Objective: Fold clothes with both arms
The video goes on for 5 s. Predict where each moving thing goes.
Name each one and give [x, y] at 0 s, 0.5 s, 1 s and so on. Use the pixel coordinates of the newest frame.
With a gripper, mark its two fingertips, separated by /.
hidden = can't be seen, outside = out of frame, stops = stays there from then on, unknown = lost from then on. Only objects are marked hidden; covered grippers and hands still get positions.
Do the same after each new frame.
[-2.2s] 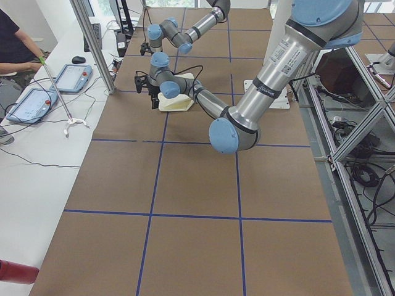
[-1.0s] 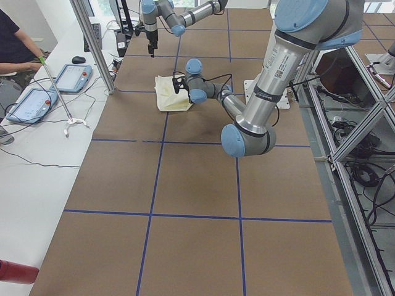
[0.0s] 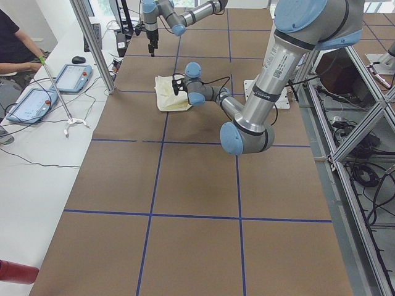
cream folded cloth: [175, 92] [175, 92] [175, 92] [175, 92] [175, 92] [176, 93] [178, 93] [181, 93] stops
robot's left gripper: [190, 102]/[187, 90] [188, 103]/[186, 90] [185, 105]/[182, 92] [184, 103]/[181, 90] [185, 103]/[182, 90] [192, 103]/[189, 90] [203, 102]/[201, 89] [209, 101]/[207, 89] [215, 106]/[213, 92] [193, 119]/[194, 105] [160, 143]/[166, 128]
robot's right gripper: [154, 57]/[157, 49] [154, 57]/[157, 49] [154, 57]/[157, 50] [154, 57]/[157, 50] [154, 57]/[157, 50] [154, 58]/[158, 50] [154, 58]/[157, 50] [154, 58]/[157, 50] [156, 56]/[158, 48] [161, 48]/[164, 41] [171, 33]/[172, 27]

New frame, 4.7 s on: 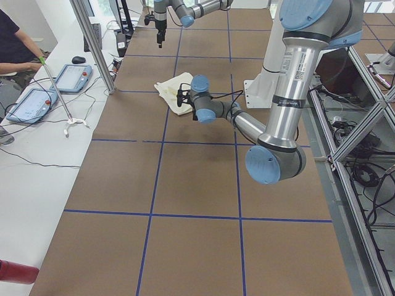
robot's left gripper: [181, 128]/[183, 113] [146, 156]/[155, 142] [127, 191]/[141, 176] [139, 206]/[154, 189] [153, 218]/[166, 200] [164, 216]/[175, 197] [171, 217]/[180, 197] [171, 218]/[180, 197] [171, 217]/[179, 196] [172, 216]/[176, 194] [172, 215]/[176, 194]
robot's right gripper: [165, 42]/[167, 36] [176, 26]/[176, 20] [188, 12]/[186, 7] [196, 6]/[194, 1] stops

